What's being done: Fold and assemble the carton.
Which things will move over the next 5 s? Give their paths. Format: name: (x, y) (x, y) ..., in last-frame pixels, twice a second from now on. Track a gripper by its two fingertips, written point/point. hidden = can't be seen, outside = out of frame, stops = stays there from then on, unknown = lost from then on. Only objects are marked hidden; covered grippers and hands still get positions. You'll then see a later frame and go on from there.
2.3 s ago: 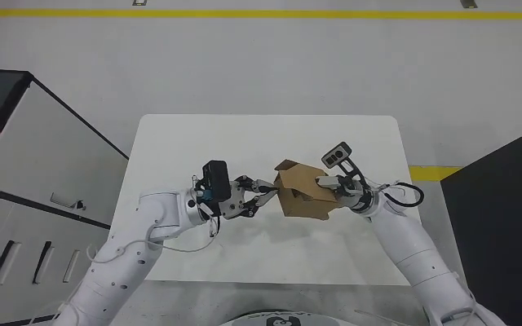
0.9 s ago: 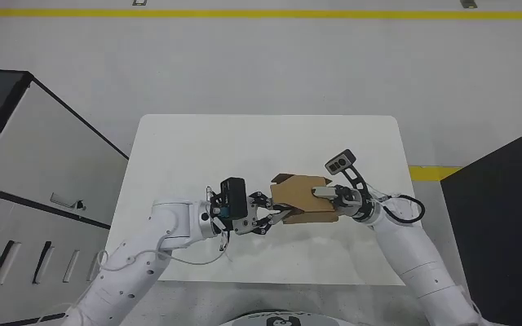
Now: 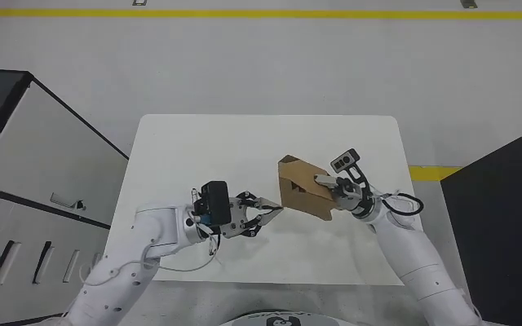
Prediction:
brown cardboard carton: (307, 188) (305, 192) (304, 196) (301, 200) (297, 204) (299, 203) stops
robot's left gripper: (284, 206)/(284, 207) (287, 204)/(288, 205) (281, 196)/(281, 197) (272, 189)/(272, 189) (289, 195)/(289, 196) (288, 193)/(288, 194) (276, 197)/(276, 197) (289, 205)/(289, 206) (290, 208)/(290, 208) (295, 212)/(295, 213) (292, 206)/(292, 207)
robot's right gripper: (311, 180)/(311, 181) (310, 190)/(309, 191) (308, 191)/(307, 191) (304, 192)/(304, 192) (294, 199)/(294, 199) (297, 198)/(297, 198) (308, 186)/(307, 186) (307, 193)/(307, 193) stops

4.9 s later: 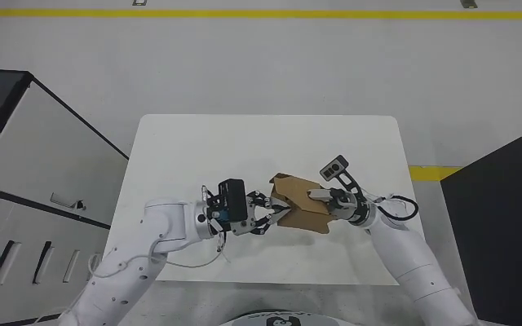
robot's left gripper: (292, 207)/(292, 207) (294, 206)/(294, 207) (293, 207)/(294, 207) (277, 187)/(277, 188) (270, 178)/(270, 178) (278, 184)/(278, 185) (284, 189)/(284, 190) (289, 197)/(289, 197) stops

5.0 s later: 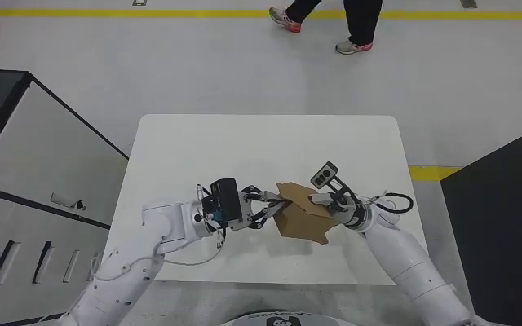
robot's left gripper: (288, 199)/(288, 199) (288, 200)/(288, 201) (281, 194)/(281, 195) (283, 196)/(283, 196) (283, 193)/(283, 194) (292, 202)/(292, 202) (296, 200)/(296, 200) (292, 195)/(292, 196) (295, 198)/(295, 199) stops

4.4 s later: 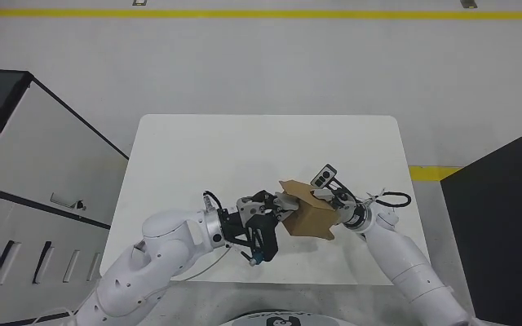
robot's left gripper: (298, 201)/(299, 201) (296, 199)/(296, 200) (300, 204)/(300, 204) (297, 203)/(298, 203) (296, 200)/(296, 200) (298, 201)/(298, 202) (287, 195)/(287, 196) (290, 202)/(290, 202) (298, 204)/(298, 205) (298, 203)/(298, 203) (295, 200)/(295, 200)

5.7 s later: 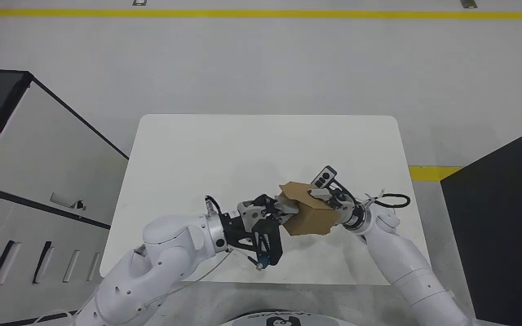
robot's left gripper: (298, 204)/(298, 205) (296, 203)/(296, 203) (297, 203)/(297, 204) (297, 204)/(297, 204) (296, 203)/(296, 204) (292, 198)/(292, 199) (285, 191)/(285, 192) (267, 179)/(267, 179) (274, 188)/(274, 188) (277, 189)/(277, 190) (287, 201)/(287, 202)
robot's right gripper: (306, 196)/(306, 197) (305, 196)/(305, 197) (305, 196)/(305, 196) (305, 196)/(305, 196) (305, 196)/(304, 196) (306, 194)/(305, 194) (307, 193)/(307, 193) (304, 191)/(304, 192) (294, 197)/(294, 197) (301, 196)/(300, 196) (305, 197)/(304, 197)

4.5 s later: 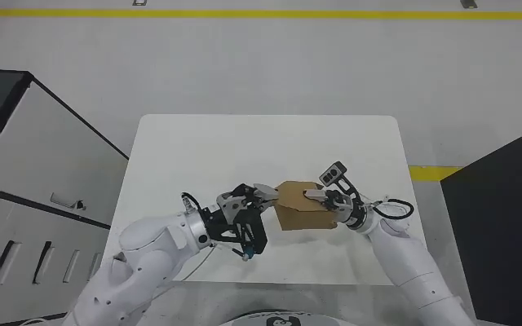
robot's left gripper: (277, 189)/(277, 190) (287, 201)/(287, 202) (294, 208)/(294, 209) (292, 206)/(292, 206) (296, 204)/(296, 204) (298, 202)/(298, 203) (292, 200)/(292, 201) (300, 211)/(301, 211) (305, 213)/(305, 214) (305, 212)/(305, 212) (301, 207)/(301, 208)

